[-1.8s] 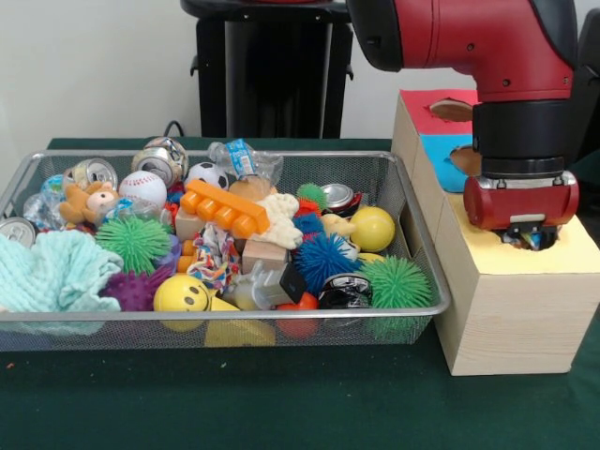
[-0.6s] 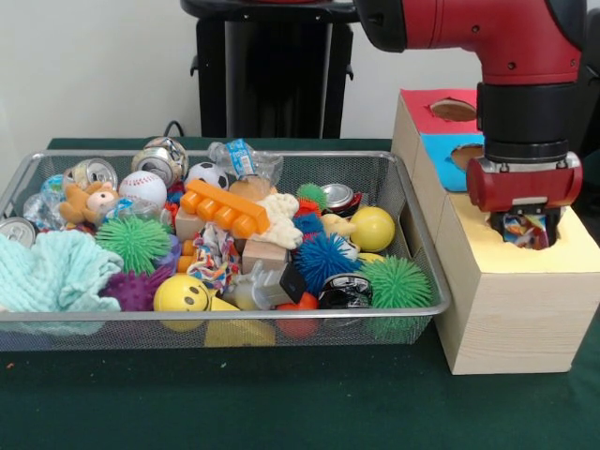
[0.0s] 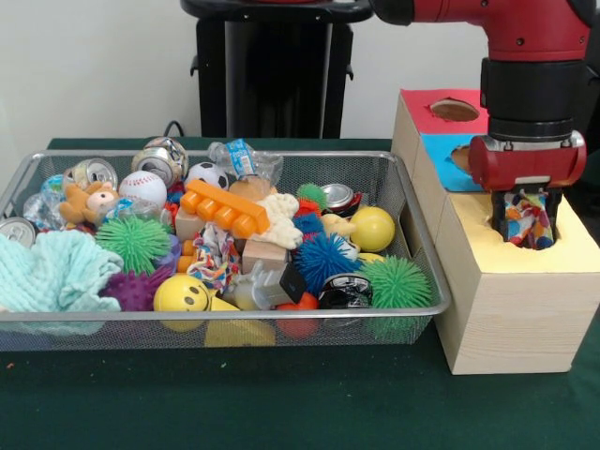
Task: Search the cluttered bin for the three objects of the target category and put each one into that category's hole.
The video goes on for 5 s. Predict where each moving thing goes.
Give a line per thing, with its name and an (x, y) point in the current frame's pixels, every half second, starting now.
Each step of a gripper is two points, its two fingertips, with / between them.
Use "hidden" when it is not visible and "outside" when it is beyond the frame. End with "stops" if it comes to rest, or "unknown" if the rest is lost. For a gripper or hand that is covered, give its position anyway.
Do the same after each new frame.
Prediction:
polka-dot cloth: (526, 227) (525, 220) (525, 217) (525, 216) (525, 211) (525, 209) (524, 205) (523, 197) (522, 188) (521, 197) (522, 196)
wooden sorting box with three holes: (495, 231) (495, 231) (495, 231) (495, 230) (495, 228) (495, 227) (495, 225) (495, 221) (495, 217) (495, 228) (495, 232)
gripper: (533, 248)/(502, 250) (534, 238)/(503, 241) (534, 238)/(502, 241) (534, 238)/(502, 240) (533, 234)/(502, 236) (533, 231)/(502, 234) (533, 231)/(502, 234) (533, 220)/(502, 222) (532, 213)/(501, 215) (518, 208)/(515, 208) (521, 197)/(521, 197)

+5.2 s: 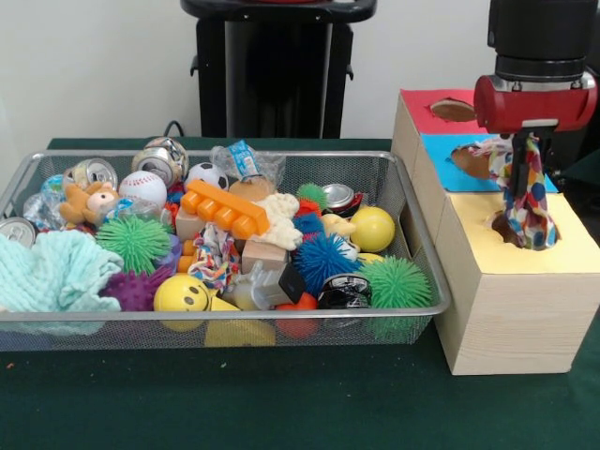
gripper: (521, 196)/(521, 196) (532, 194)/(501, 196) (531, 193)/(494, 196) (530, 191)/(492, 193) (539, 174)/(501, 177) (543, 164)/(504, 167) (527, 164)/(527, 164) (528, 164)/(528, 164) (548, 162)/(509, 165) (542, 167)/(504, 169) (542, 167)/(504, 170)

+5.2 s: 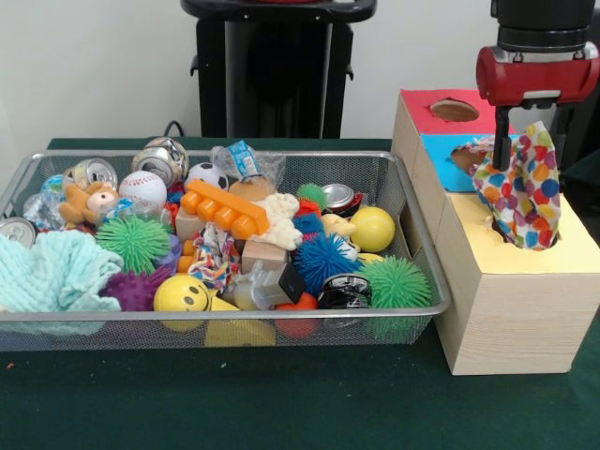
polka-dot cloth: (518, 187) (515, 192) (513, 197) (515, 205) (523, 207) (527, 208) (527, 227) (523, 241) stops
gripper: (543, 167)/(504, 170) (522, 168)/(522, 168) (522, 170)/(522, 170) (511, 205)/(511, 205) (528, 217)/(528, 217) (530, 220)/(530, 220) (524, 256)/(524, 256) (520, 279)/(520, 279) (521, 280)/(521, 280) (536, 283)/(508, 284) (536, 281)/(508, 283)

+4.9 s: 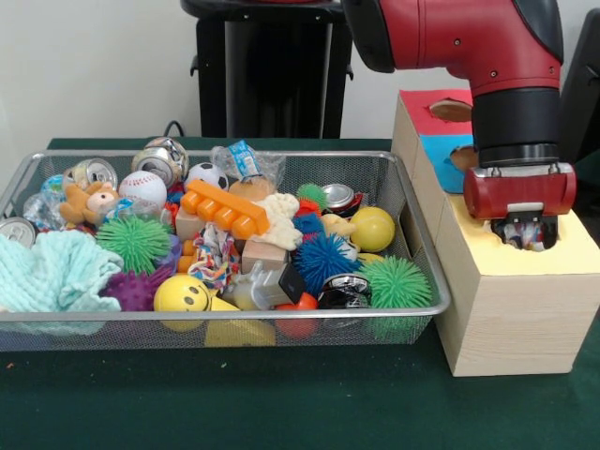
polka-dot cloth: (523, 244) (525, 226) (529, 194) (529, 190) (529, 185) (528, 177) (527, 183) (526, 211) stops
wooden sorting box with three holes: (494, 233) (496, 231) (496, 218) (496, 217) (496, 214) (495, 215) (495, 221) (495, 232) stops
gripper: (537, 282)/(508, 283) (537, 257)/(506, 258) (537, 218)/(505, 219) (537, 214)/(504, 215) (537, 209)/(504, 210) (535, 196)/(503, 197) (523, 179)/(523, 179) (531, 166)/(531, 166) (533, 165)/(533, 165) (535, 163)/(535, 163) (545, 127)/(545, 127)

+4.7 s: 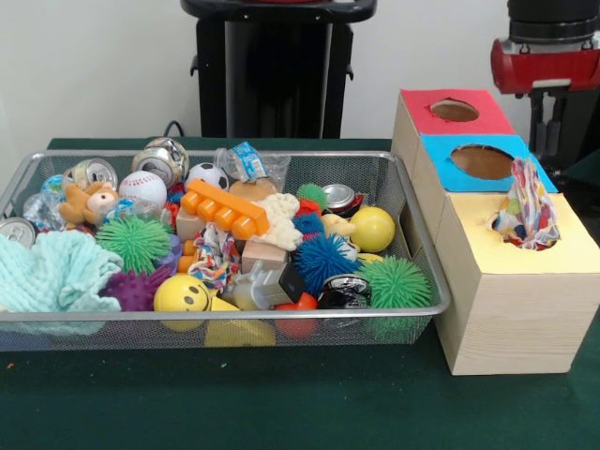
polka-dot cloth: (526, 209) (526, 209) (526, 209) (526, 214) (526, 218) (529, 218) (529, 218) (530, 214) (526, 225) (522, 233) (522, 233)
gripper: (539, 153)/(539, 153) (552, 114)/(552, 114) (549, 114)/(549, 114) (513, 160)/(513, 160) (492, 191)/(492, 191) (496, 191)/(496, 191) (501, 190)/(501, 190) (521, 188)/(521, 188) (561, 175)/(561, 175) (571, 158)/(571, 158) (569, 143)/(569, 143)

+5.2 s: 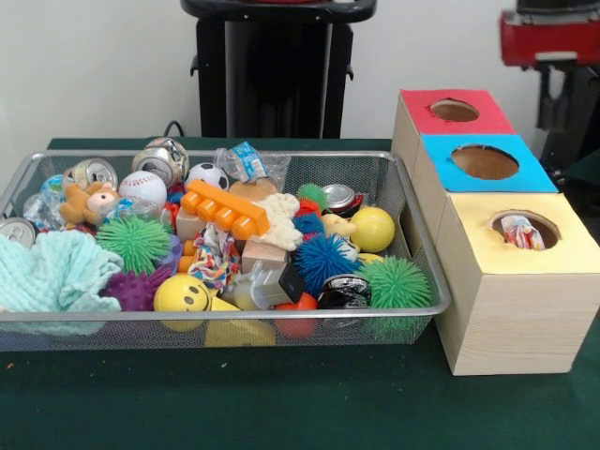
gripper: (539, 126)/(539, 126) (446, 76)/(446, 76) (421, 85)/(421, 85) (416, 124)/(416, 124) (333, 156)/(333, 156) (254, 180)/(254, 180) (263, 209)/(263, 209) (278, 230)/(278, 230) (276, 237)/(276, 237) (274, 239)/(274, 239) (287, 210)/(287, 210)

